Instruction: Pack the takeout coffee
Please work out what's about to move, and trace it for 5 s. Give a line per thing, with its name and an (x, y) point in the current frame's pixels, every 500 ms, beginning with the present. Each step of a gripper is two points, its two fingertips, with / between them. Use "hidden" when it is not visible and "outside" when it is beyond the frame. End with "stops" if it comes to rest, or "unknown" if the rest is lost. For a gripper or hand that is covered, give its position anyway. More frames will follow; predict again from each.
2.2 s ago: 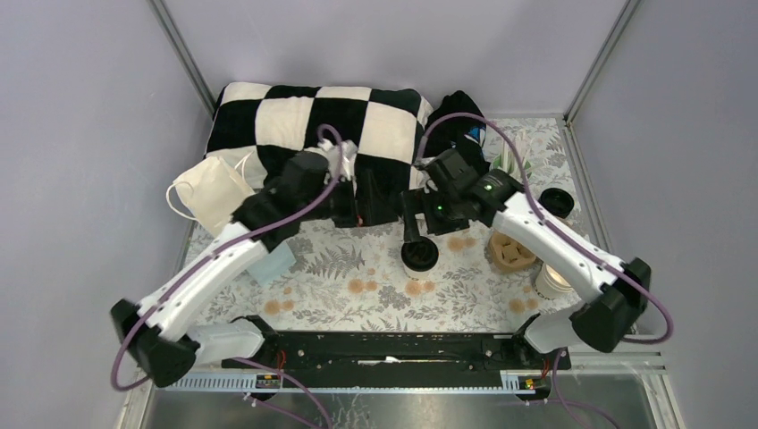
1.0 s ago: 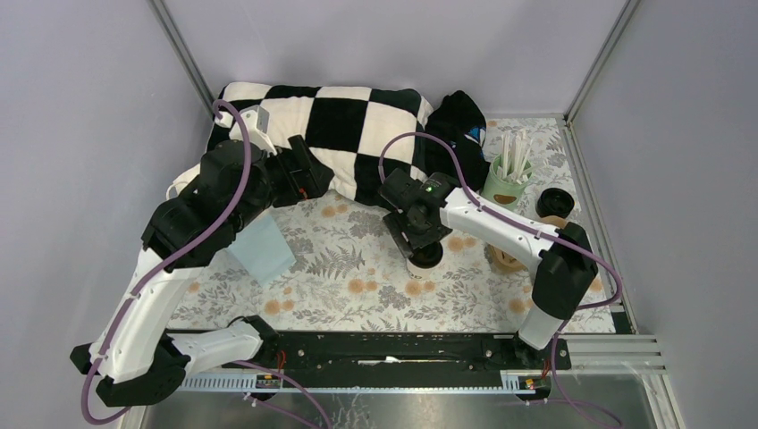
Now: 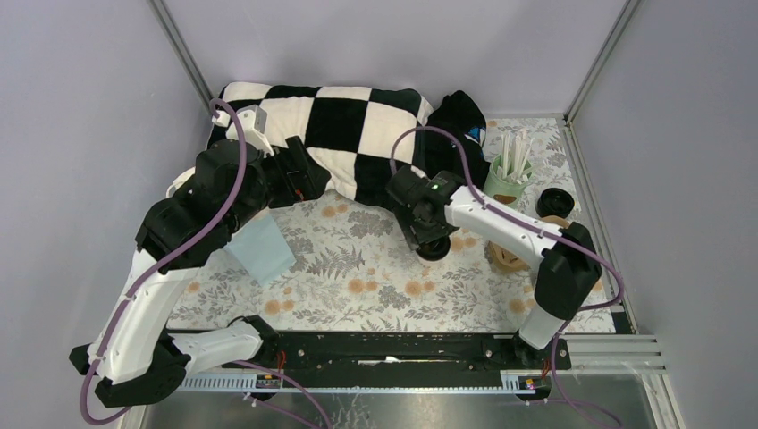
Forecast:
white coffee cup with black lid: (432, 248) (440, 237) stops
brown cardboard cup carrier: (537, 244) (537, 244) (537, 244) (537, 244) (537, 244) (537, 244) (537, 244) (537, 244) (539, 237) (536, 218) (460, 166)
robot's left gripper: (289, 180)/(327, 172) (288, 181)/(327, 173) (294, 179)/(333, 175) (310, 178)/(348, 181) (306, 173)/(344, 179) (307, 171)/(346, 178) (307, 171)/(345, 178) (307, 171)/(345, 178) (307, 171)/(346, 178) (306, 171)/(345, 175) (309, 160)/(346, 154)
robot's right gripper: (421, 245)/(446, 233) (429, 227)/(461, 215) (495, 220)/(527, 222) (490, 255)/(508, 261) (491, 236)/(509, 243) (502, 228)/(516, 235) (497, 227)/(510, 233) (499, 228)/(505, 231) (505, 226)/(510, 228) (526, 208)/(531, 210) (449, 169)/(455, 167)

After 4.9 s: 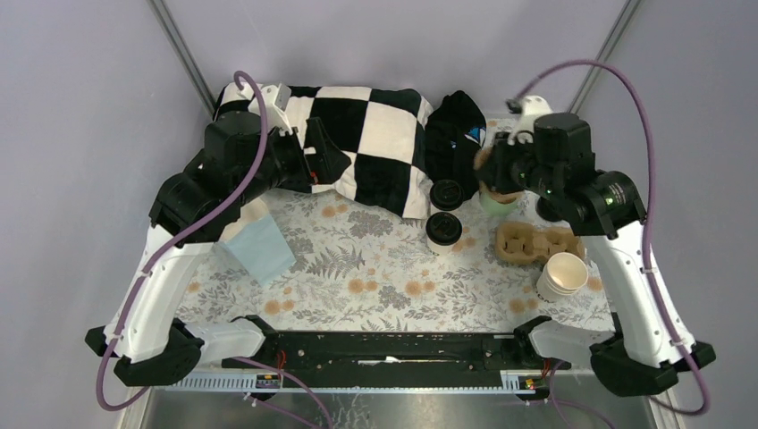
light blue paper bag: (239, 220) (239, 220) (239, 220) (247, 223) (312, 246) (332, 252) (332, 252) (332, 252) (338, 252) (348, 255) (354, 258)
brown cardboard cup carrier: (497, 173) (442, 178) (420, 192) (421, 194) (412, 181) (369, 172) (338, 189) (341, 198) (347, 204) (349, 225) (353, 241)
robot's left gripper: (311, 161)/(348, 158) (251, 166)/(293, 151) (215, 181)/(255, 164) (284, 177)/(284, 177) (349, 231)/(349, 231) (295, 215)/(326, 212) (286, 217)/(314, 204) (285, 211)/(306, 199) (312, 188)/(312, 188) (325, 196)/(325, 196) (329, 197)/(329, 197)
robot's right gripper: (478, 171)/(484, 170) (395, 202)/(399, 198) (400, 207)/(404, 203) (411, 210)/(415, 206) (399, 204)/(402, 200) (376, 180)/(378, 177) (318, 187)/(320, 187) (344, 176)/(345, 177) (345, 188)/(346, 189) (331, 230)/(333, 228) (337, 250)/(338, 247)

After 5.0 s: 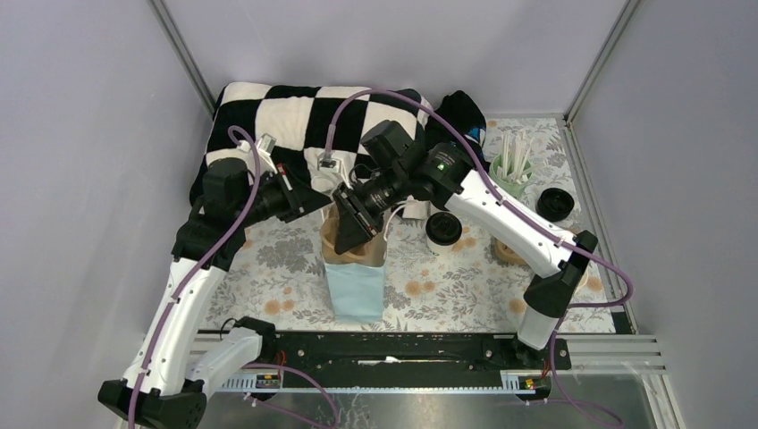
light blue paper bag: (354, 258) (354, 261) (358, 256) (356, 254) (355, 249) (354, 243) (352, 241) (352, 241) (332, 211) (325, 206) (340, 230)
brown cardboard cup carrier: (353, 242) (354, 263) (361, 249) (355, 254) (356, 253) (358, 251) (362, 252) (362, 252) (336, 228) (328, 221) (351, 239)
robot's left gripper: (329, 198)/(329, 198) (336, 203)/(336, 203) (348, 211)/(348, 211) (347, 207)/(347, 207) (347, 204)/(347, 204) (342, 207)/(342, 207) (323, 205)/(328, 204) (310, 200)/(324, 195) (293, 146)/(293, 146) (300, 190)/(300, 190) (298, 159)/(298, 159)
robot's right gripper: (336, 251)/(338, 248) (342, 268)/(343, 266) (349, 252)/(351, 250) (348, 255)/(349, 253) (349, 259)/(351, 255) (343, 268)/(356, 245) (346, 218)/(380, 202) (376, 212)/(409, 214) (350, 172)/(350, 172) (354, 187)/(354, 187) (354, 175)/(354, 175)

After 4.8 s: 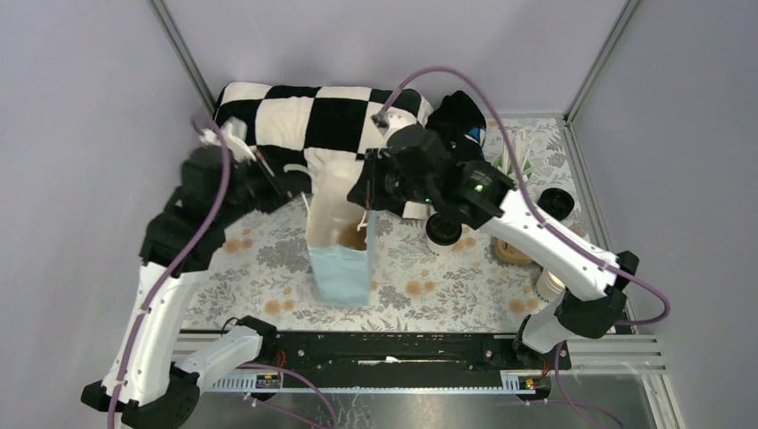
light blue paper bag: (341, 235) (336, 219) (324, 236) (319, 230) (315, 226) (315, 227) (317, 229) (319, 232) (341, 232) stops
brown cardboard cup carrier: (352, 243) (349, 232) (331, 253) (327, 243) (321, 232) (321, 233) (323, 236) (324, 239) (344, 243) stops
robot's left gripper: (307, 183)/(307, 183) (301, 201)/(301, 201) (319, 226)/(319, 226) (286, 211)/(317, 211) (258, 168)/(297, 155) (260, 180)/(287, 174) (280, 177)/(287, 175) (287, 189)/(287, 189) (294, 203)/(294, 203) stops
robot's right gripper: (350, 195)/(350, 195) (339, 192)/(339, 192) (327, 186)/(327, 186) (329, 191)/(333, 186) (346, 166)/(377, 155) (420, 183)/(451, 174) (432, 202)/(459, 195) (443, 219)/(479, 212) (427, 225)/(461, 225) stops

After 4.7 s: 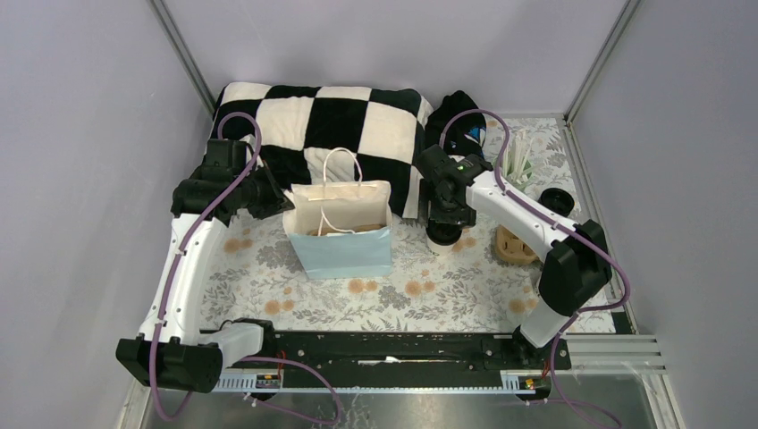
light blue paper bag: (339, 230) (339, 230) (339, 230) (339, 230) (339, 230) (340, 229) (345, 225) (336, 219) (339, 216) (341, 219) (357, 223)
white coffee cup with black lid: (443, 233) (443, 233) (443, 233) (443, 234) (446, 229) (442, 196) (404, 183) (365, 225) (378, 227) (362, 217) (354, 220)
brown cardboard cup carrier: (347, 238) (347, 238) (347, 238) (347, 238) (347, 238) (348, 237) (349, 228) (326, 211) (328, 213) (332, 211) (350, 210)
robot's left gripper: (292, 205)/(292, 205) (292, 205)/(292, 205) (291, 206)/(292, 205) (288, 207)/(293, 204) (274, 207)/(293, 198) (284, 203)/(293, 201) (309, 188)/(309, 188) (311, 181)/(311, 181) (310, 184)/(310, 184) (316, 178)/(316, 178) (341, 170)/(341, 170)
robot's right gripper: (428, 224)/(460, 226) (431, 225)/(461, 226) (431, 225)/(461, 227) (430, 225)/(460, 226) (436, 221)/(463, 219) (441, 192)/(468, 177) (420, 184)/(437, 155) (378, 233)/(385, 196) (397, 235)/(408, 199) (370, 221)/(380, 187) (358, 241)/(367, 208)

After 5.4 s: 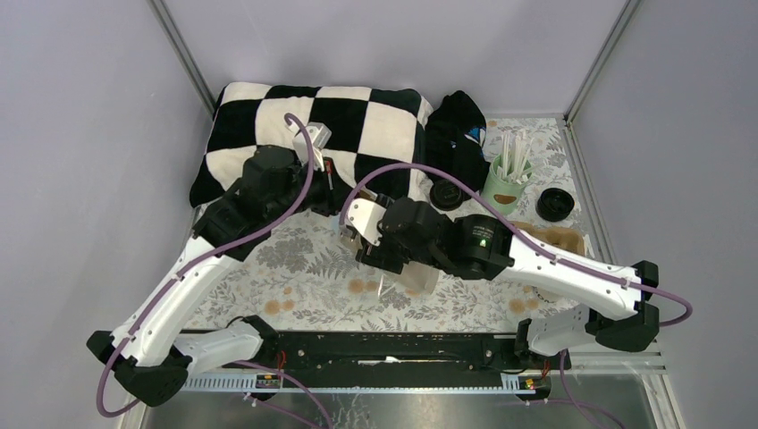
light blue paper bag: (381, 241) (374, 244) (372, 255) (372, 248) (372, 240) (372, 233) (370, 235) stops
brown cardboard cup carrier: (373, 222) (382, 229) (377, 239) (377, 233) (377, 227) (377, 222) (375, 223) (373, 225) (370, 227) stops
robot's left gripper: (358, 193)/(358, 193) (342, 217)/(342, 217) (324, 239)/(324, 239) (322, 236)/(322, 236) (324, 222)/(324, 222) (326, 228)/(326, 228) (327, 228)/(327, 228) (325, 227)/(325, 227) (325, 234)/(325, 234) stops
robot's right gripper: (376, 250)/(387, 218) (371, 264)/(378, 233) (361, 272)/(362, 241) (381, 268)/(375, 237) (375, 261)/(371, 232) (389, 240)/(384, 212) (386, 233)/(382, 206) (385, 234)/(380, 207) (387, 235)/(380, 208) (382, 239)/(375, 213) (378, 239)/(371, 214)

